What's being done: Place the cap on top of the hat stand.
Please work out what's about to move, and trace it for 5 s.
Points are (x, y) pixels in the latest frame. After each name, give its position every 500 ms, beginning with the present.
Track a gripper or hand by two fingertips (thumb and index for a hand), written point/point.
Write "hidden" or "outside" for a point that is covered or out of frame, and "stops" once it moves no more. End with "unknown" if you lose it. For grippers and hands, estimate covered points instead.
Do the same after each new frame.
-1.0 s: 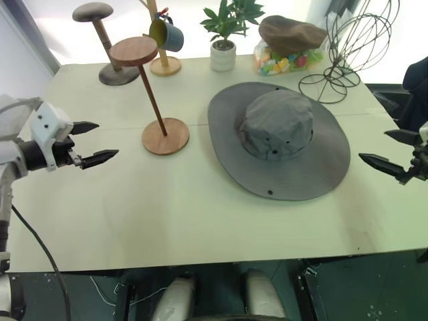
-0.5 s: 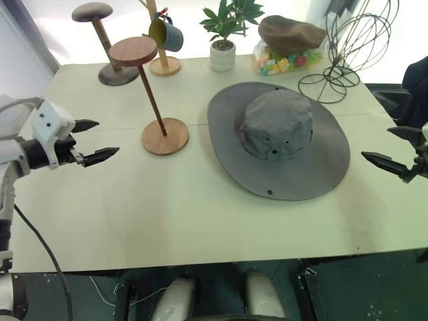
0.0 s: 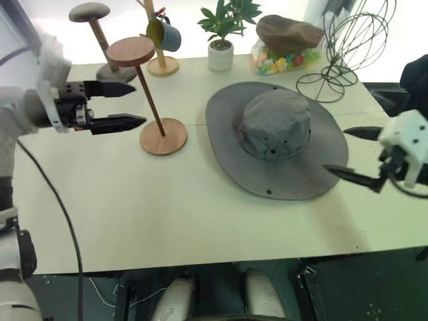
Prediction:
gray wide-brimmed hat: (278, 140) (281, 138) (284, 137) (286, 135) (239, 86) (192, 36) (127, 3) (137, 0) (124, 0) (77, 0) (57, 23)
reddish wooden hat stand: (151, 98) (154, 97) (157, 96) (160, 96) (150, 96) (140, 96) (114, 98) (126, 96) (114, 98) stops
left gripper: (136, 89)/(147, 120) (157, 105)/(157, 138) (165, 114)/(161, 147) (170, 121)/(163, 155) (119, 112)/(121, 139) (68, 104)/(79, 124) (30, 107)/(47, 122) (19, 96)/(38, 110) (25, 94)/(43, 108) (1, 100)/(24, 114) outside
right gripper: (342, 131)/(322, 166) (313, 145)/(298, 175) (307, 156)/(295, 177) (300, 172)/(296, 179) (275, 106)/(272, 113) (249, 41)/(248, 47) outside outside outside outside outside

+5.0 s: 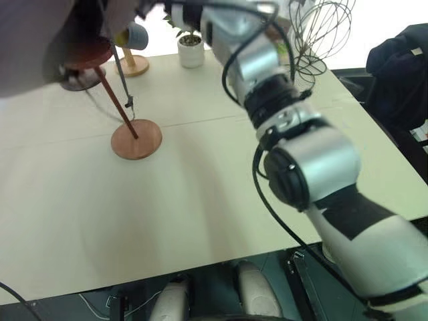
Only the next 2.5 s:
gray wide-brimmed hat: (57, 23) (112, 87) (117, 87) (110, 95) (107, 93) (108, 92)
right gripper: outside (159, 37)/(161, 43) (188, 87)/(190, 92) (193, 109)/(192, 117) (218, 107)/(206, 133) (251, 118)/(235, 151)
human hand: outside outside (391, 131)/(385, 137) (376, 128)/(374, 138) (374, 125)/(370, 133) (379, 127)/(374, 136)

